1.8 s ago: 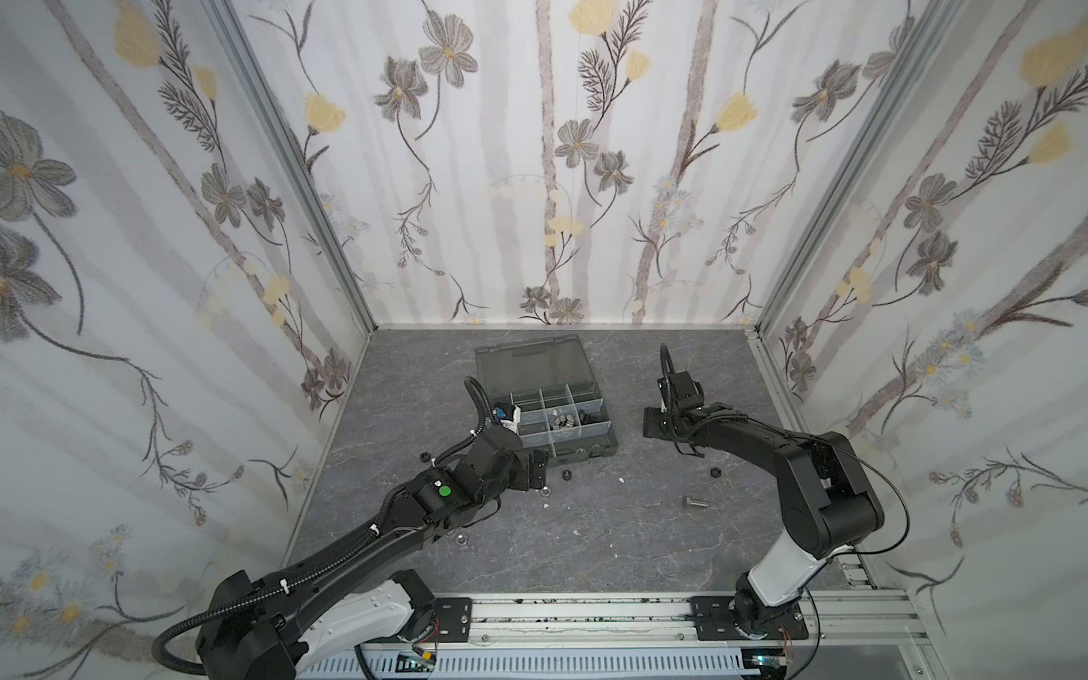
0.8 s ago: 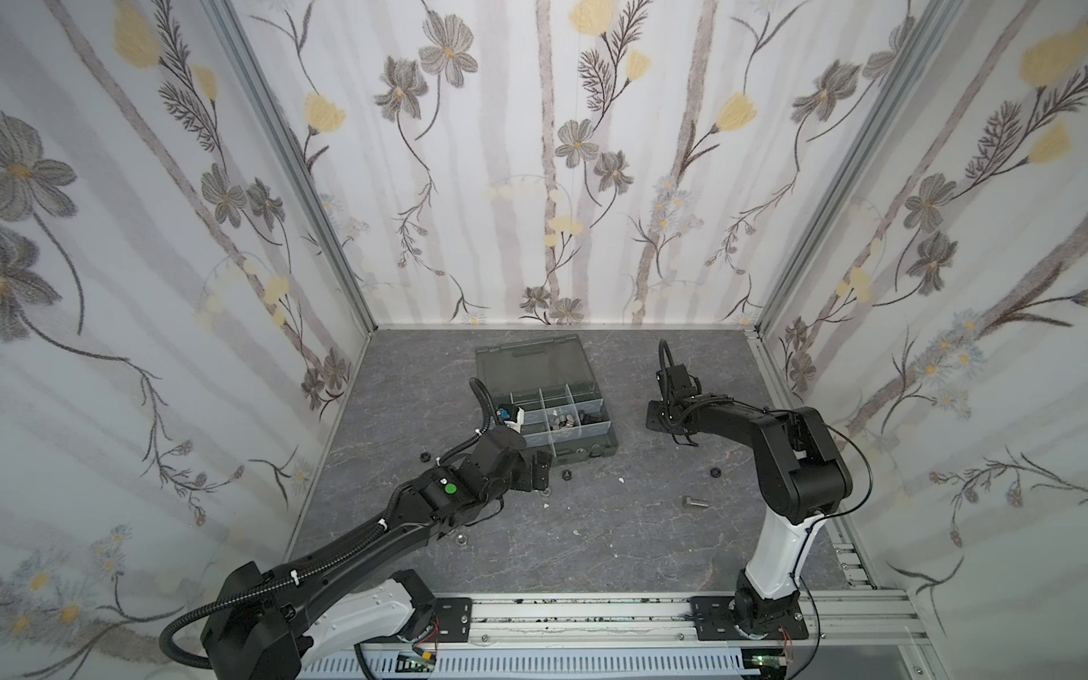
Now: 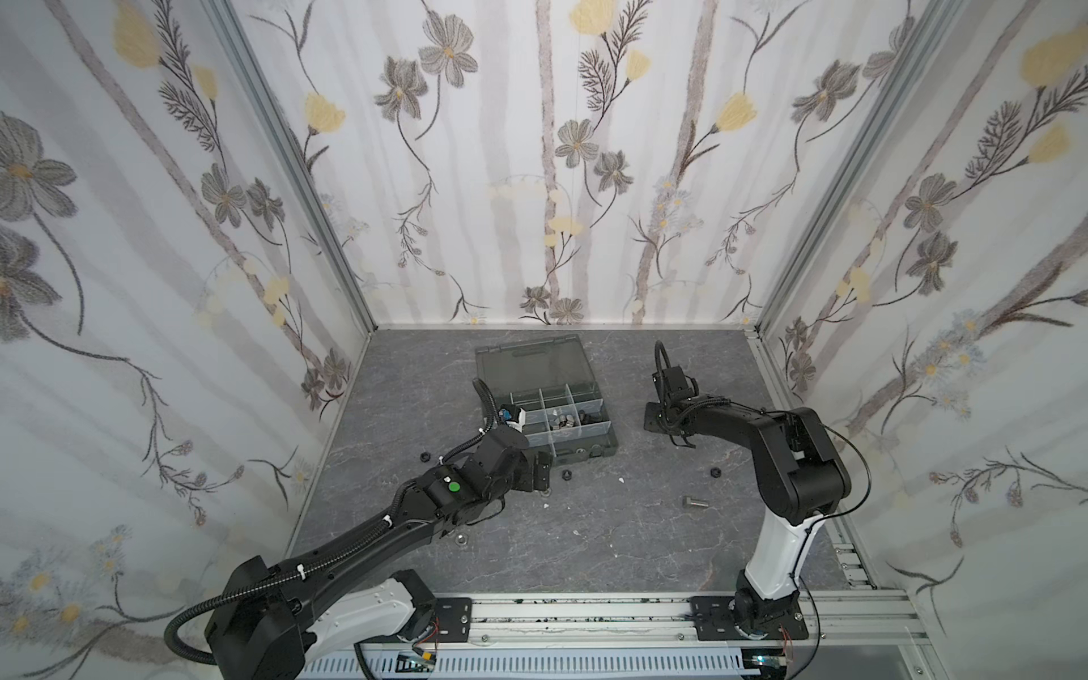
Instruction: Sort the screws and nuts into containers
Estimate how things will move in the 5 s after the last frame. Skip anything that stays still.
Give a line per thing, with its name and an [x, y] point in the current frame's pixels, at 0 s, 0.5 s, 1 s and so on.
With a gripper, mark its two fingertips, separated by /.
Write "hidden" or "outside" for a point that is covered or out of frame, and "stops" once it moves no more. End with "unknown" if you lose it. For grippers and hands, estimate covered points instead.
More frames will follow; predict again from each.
left gripper: [549, 456]/[547, 484] [550, 458]/[549, 486] [548, 462]/[544, 489] [543, 472]/[539, 499] [542, 479]/[539, 505] [550, 479]/[545, 505] [560, 484]/[554, 504] stops
right gripper: [646, 425]/[646, 416] [646, 424]/[646, 416] [635, 419]/[635, 412] [606, 429]/[606, 423] [597, 438]/[597, 431] [601, 437]/[600, 422] [617, 436]/[613, 418] [628, 435]/[621, 416] stops

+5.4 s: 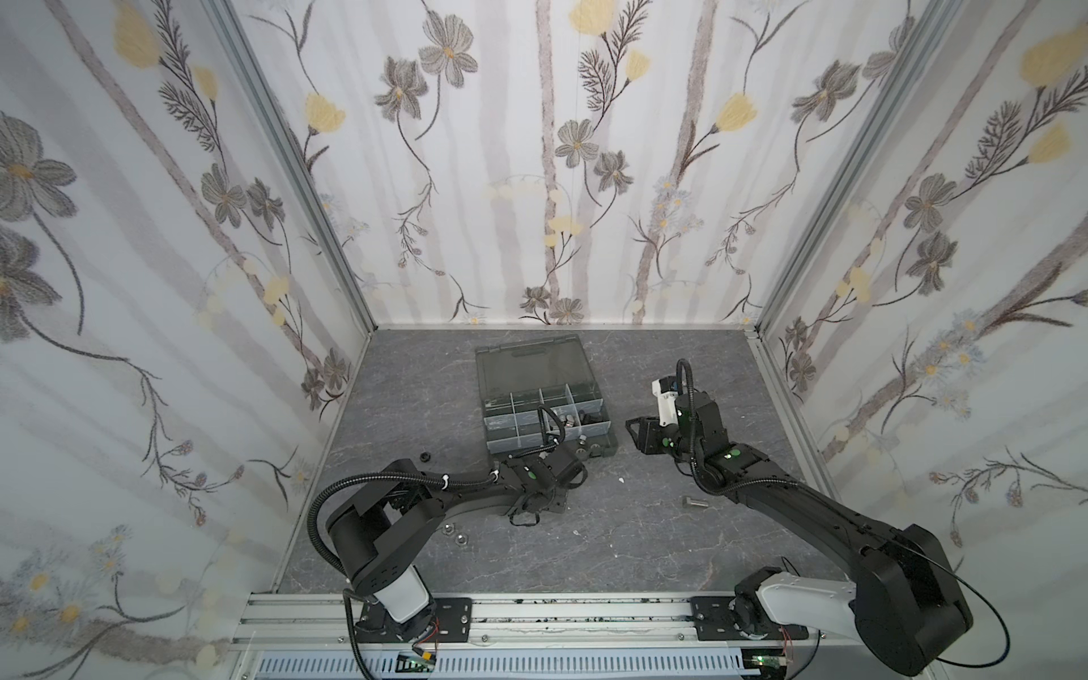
left gripper: [564, 496]/[563, 503] [568, 490]/[566, 496] [579, 450]/[576, 457] [559, 427]/[557, 442] [531, 409]/[531, 433] [477, 389]/[480, 427] [458, 387]/[462, 430] [451, 391]/[456, 435] [452, 393]/[457, 436] [467, 404]/[472, 443] [486, 424]/[491, 454]
right gripper: [634, 442]/[626, 423] [636, 440]/[627, 422] [639, 453]/[629, 433] [602, 479]/[590, 461] [555, 507]/[542, 493] [489, 543]/[476, 531] [469, 552]/[457, 540] [462, 554]/[452, 542] [467, 544]/[462, 539] [518, 505]/[513, 499] [569, 452]/[565, 444]

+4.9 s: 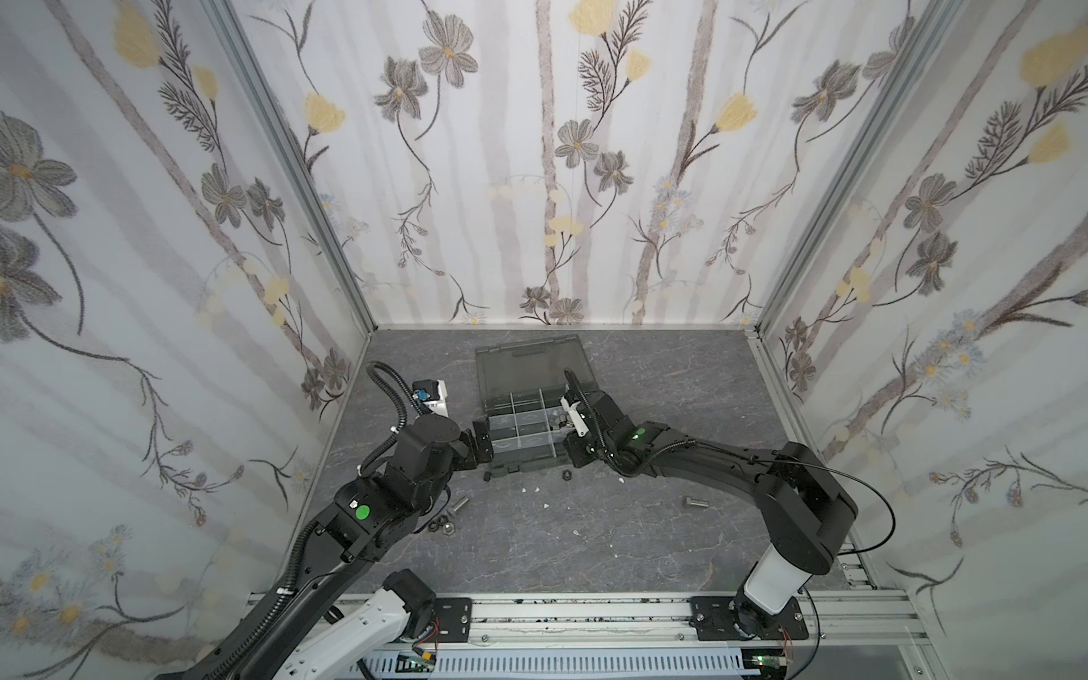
silver hex nut: [449, 527] [449, 527] [449, 527] [449, 527] [449, 527] hidden hidden hidden hidden hidden [576, 447]
left gripper: [486, 423]/[491, 454] [483, 426]/[490, 455] [479, 429]/[488, 455] [467, 398]/[477, 430] [457, 366]/[466, 405] [459, 367]/[468, 407] [461, 368]/[469, 409] [469, 379]/[476, 417] [494, 411]/[498, 439] [499, 439]/[504, 464] [490, 459]/[498, 480]
right gripper: [569, 450]/[566, 444] [567, 457]/[560, 447] [565, 463]/[555, 449] [519, 507]/[506, 495] [471, 547]/[457, 537] [464, 541]/[453, 533] [457, 536]/[449, 529] [481, 510]/[476, 505] [537, 455]/[533, 449] [569, 445]/[566, 439] [574, 445]/[567, 432]

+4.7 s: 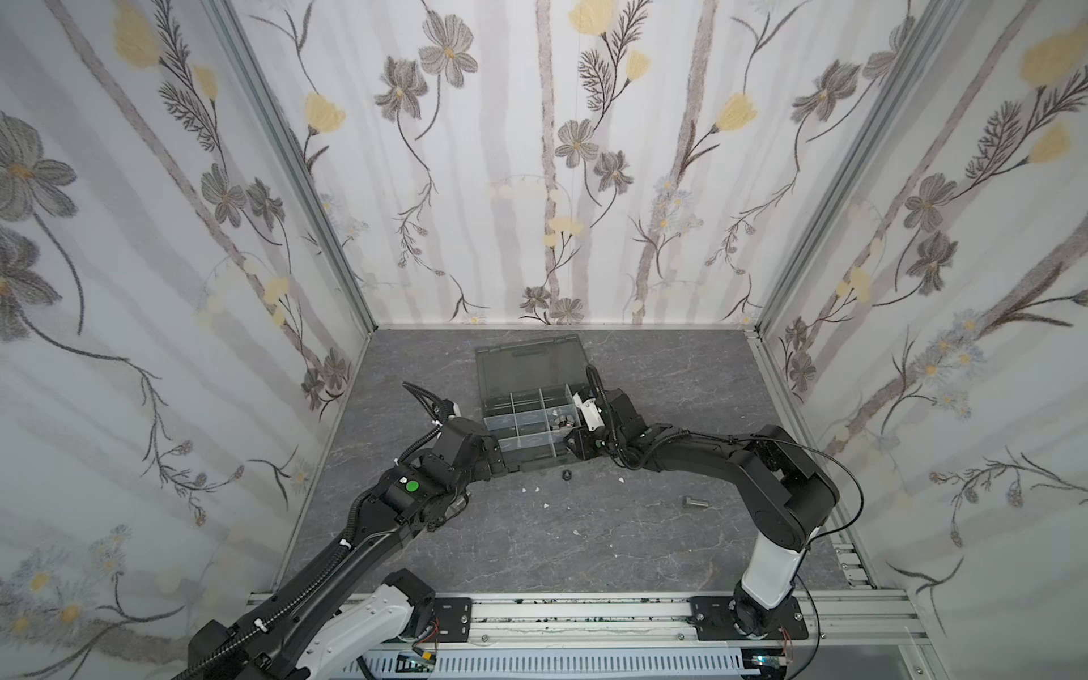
left gripper: [496, 444]/[503, 467] [486, 469]/[495, 488] [490, 479]/[496, 498] [491, 487]/[495, 504] [483, 493]/[487, 504] [484, 496]/[487, 505] [487, 494]/[491, 502] [495, 473]/[498, 481] [517, 442]/[520, 450] [535, 427]/[537, 435] [539, 421]/[542, 432]
right gripper: [569, 447]/[564, 439] [576, 444]/[569, 428] [581, 438]/[574, 421] [581, 437]/[575, 420] [581, 437]/[575, 420] [581, 437]/[575, 420] [581, 437]/[575, 420] [584, 437]/[577, 420] [594, 444]/[586, 425] [621, 465]/[610, 445] [645, 481]/[637, 458]

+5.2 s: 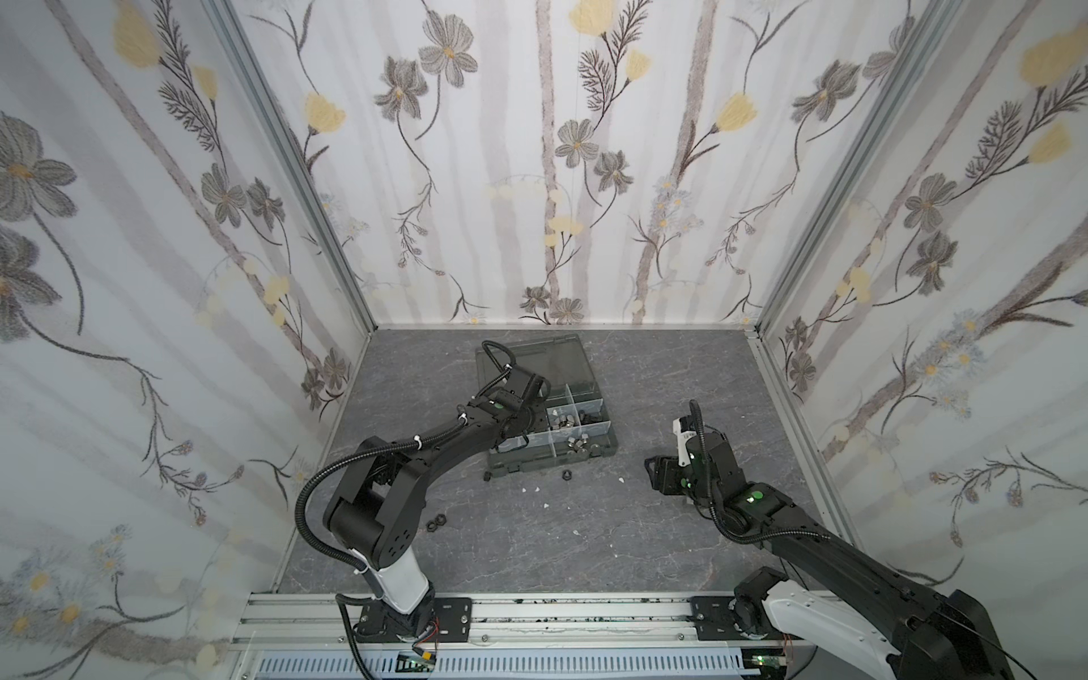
left gripper: [539, 420]/[542, 432] [537, 412]/[542, 434] [538, 414]/[542, 438] [539, 416]/[542, 442] [539, 418]/[542, 444] [539, 418]/[542, 444] [538, 416]/[541, 442] [532, 411]/[536, 439] [504, 413]/[512, 442] [484, 419]/[493, 450] [478, 421]/[488, 452]
right gripper: [653, 484]/[646, 461] [661, 500]/[656, 479] [663, 506]/[658, 485] [655, 499]/[647, 478] [664, 506]/[659, 490] [655, 507]/[652, 498] [655, 501]/[652, 492] [640, 478]/[637, 469] [577, 436]/[574, 429] [533, 422]/[529, 414] [526, 426]/[521, 416]

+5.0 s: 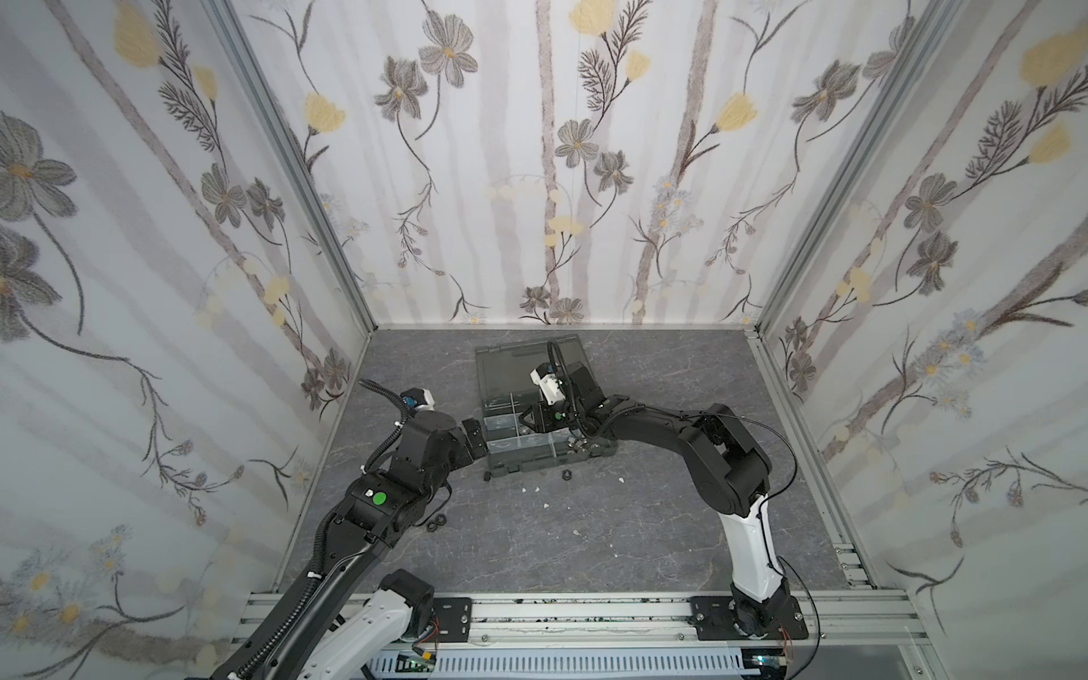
left gripper: [478, 422]/[488, 452] [445, 433]/[458, 451] [417, 448]/[433, 456] [413, 476]/[432, 481] [418, 478]/[435, 481] [428, 478]/[435, 479] [435, 469]/[442, 471] [451, 449]/[457, 450] [498, 420]/[504, 423] [541, 406]/[546, 410] [542, 413]/[549, 418]
right gripper: [525, 427]/[520, 416] [556, 437]/[547, 422] [583, 445]/[569, 426] [588, 445]/[575, 425] [588, 445]/[575, 425] [588, 445]/[575, 425] [588, 445]/[575, 425] [588, 445]/[575, 425] [592, 445]/[579, 426] stops

